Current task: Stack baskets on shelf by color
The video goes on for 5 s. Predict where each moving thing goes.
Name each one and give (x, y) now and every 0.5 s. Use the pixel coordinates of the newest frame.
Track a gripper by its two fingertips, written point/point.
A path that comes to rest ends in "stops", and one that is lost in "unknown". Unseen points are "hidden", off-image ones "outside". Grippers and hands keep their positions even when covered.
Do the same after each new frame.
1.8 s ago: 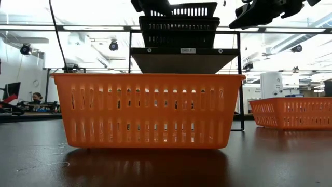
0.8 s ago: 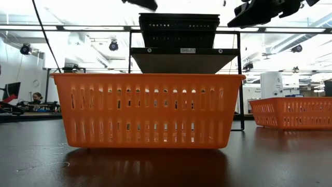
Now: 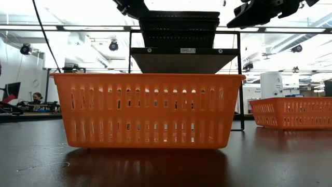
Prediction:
orange plastic basket: (300, 113) (300, 113) (300, 113) (300, 113) (300, 113) (300, 113) (300, 113) (300, 113) (298, 90) (259, 35) (208, 16)
left gripper: (155, 21)/(153, 22) (146, 13)/(143, 14) (136, 5)/(133, 6) (129, 2)/(126, 4) (125, 5)/(123, 8) (125, 5)/(123, 8) (126, 3)/(124, 6) (126, 1)/(124, 4) outside outside outside
right gripper: (227, 25)/(229, 27) (242, 38)/(243, 35) (258, 50)/(256, 43) (263, 52)/(262, 44) (267, 55)/(263, 45) (292, 77)/(276, 59) (307, 87)/(291, 76) (313, 103)/(306, 101) (304, 94)/(302, 88) (254, 35)/(255, 32) (203, 16)/(205, 14)

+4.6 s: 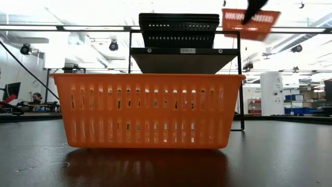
orange plastic basket: (250, 24) (198, 14) hidden hidden hidden hidden hidden hidden hidden hidden hidden
right gripper: (243, 24)/(245, 21) (193, 14)/(195, 12) (187, 20)/(189, 20) (181, 27)/(183, 27) (175, 34)/(177, 34) (175, 34)/(177, 34) (175, 31)/(179, 33) (174, 30)/(179, 33) (175, 34)/(177, 35) (176, 30)/(179, 31) outside

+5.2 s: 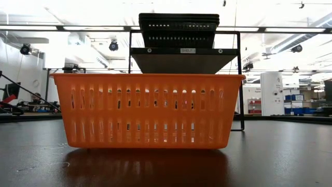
left gripper: outside (73, 8)/(60, 0) (89, 18)/(79, 0) (97, 10)/(89, 0) (102, 4)/(95, 0) (104, 4)/(99, 0) (104, 4)/(99, 0) (104, 3)/(99, 0) outside outside outside
right gripper: outside outside outside outside outside (233, 32)/(229, 25) (170, 110)/(162, 89) (156, 128)/(158, 108) outside outside outside

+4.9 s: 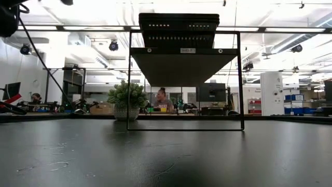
right gripper: outside outside (181, 28)/(183, 29) (179, 32)/(181, 32) (179, 32)/(181, 33) (182, 33)/(183, 33) (185, 34)/(187, 35) (185, 35)/(187, 36) (185, 33)/(188, 35) (182, 33)/(186, 35) (177, 30)/(182, 33)

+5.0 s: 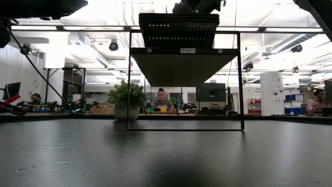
left gripper: (87, 2)/(86, 5) (89, 4)/(87, 6) (88, 3)/(87, 6) (93, 13)/(91, 13) (77, 18)/(70, 0) (90, 14)/(89, 18) (86, 12)/(86, 17) (87, 14)/(87, 19) (88, 17)/(87, 21) (90, 20)/(90, 25) (93, 30)/(92, 34)
right gripper: (177, 30)/(182, 33) (183, 33)/(186, 34) (176, 30)/(179, 32) (178, 21)/(181, 23) (181, 15)/(183, 17) (205, 5)/(206, 8) (228, 1)/(229, 4) (242, 9)/(243, 12) (256, 18)/(257, 21) (257, 28)/(258, 32) (257, 31)/(258, 34)

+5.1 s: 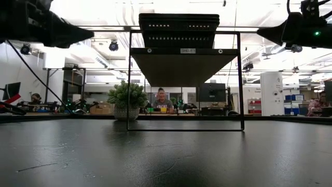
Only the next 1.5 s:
left gripper: (94, 33)/(93, 36) (96, 59)/(94, 62) (93, 88)/(91, 93) (89, 109)/(86, 114)

